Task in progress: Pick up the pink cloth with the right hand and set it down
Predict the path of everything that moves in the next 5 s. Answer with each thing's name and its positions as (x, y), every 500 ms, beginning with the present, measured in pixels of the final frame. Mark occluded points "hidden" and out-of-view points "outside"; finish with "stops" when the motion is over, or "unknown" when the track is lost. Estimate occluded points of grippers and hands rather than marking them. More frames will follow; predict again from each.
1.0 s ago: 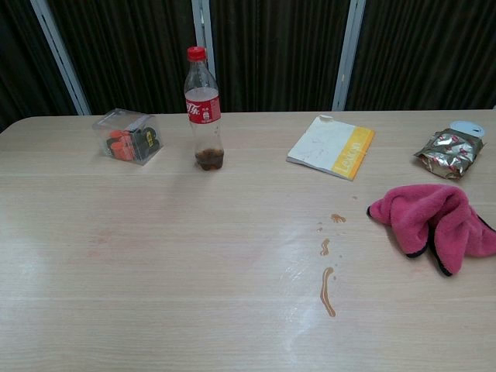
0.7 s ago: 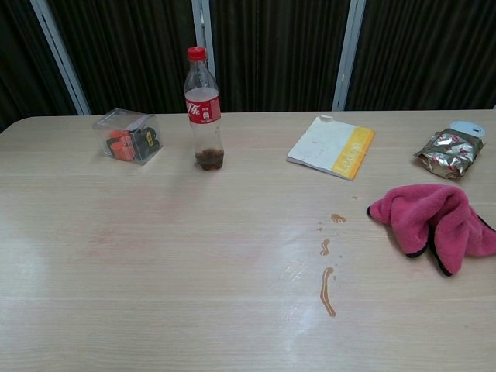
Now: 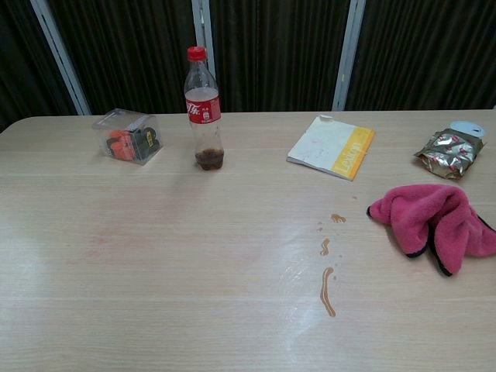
pink cloth with black trim: (434, 222) (434, 222) (434, 222) (434, 222) (434, 222) (434, 223) (435, 224) (422, 223) (364, 253) (339, 289) (347, 270)
robot's right hand: outside outside outside outside (486, 196) (454, 205) (443, 212) (431, 210) (373, 245) (352, 302) (353, 265)

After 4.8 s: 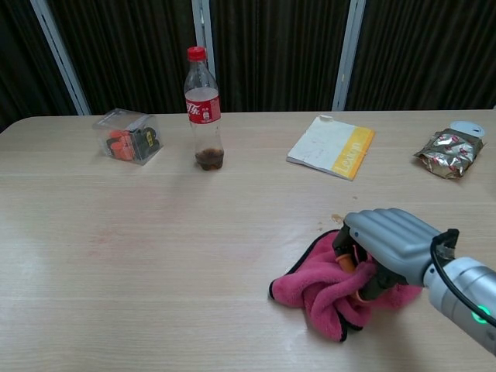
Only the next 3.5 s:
pink cloth with black trim: (341, 284) (355, 248) (376, 217) (406, 193) (439, 173) (445, 191) (425, 235) (425, 235)
robot's right hand: (351, 280) (359, 240) (377, 201) (417, 173) (455, 132) (472, 130) (481, 133) outside

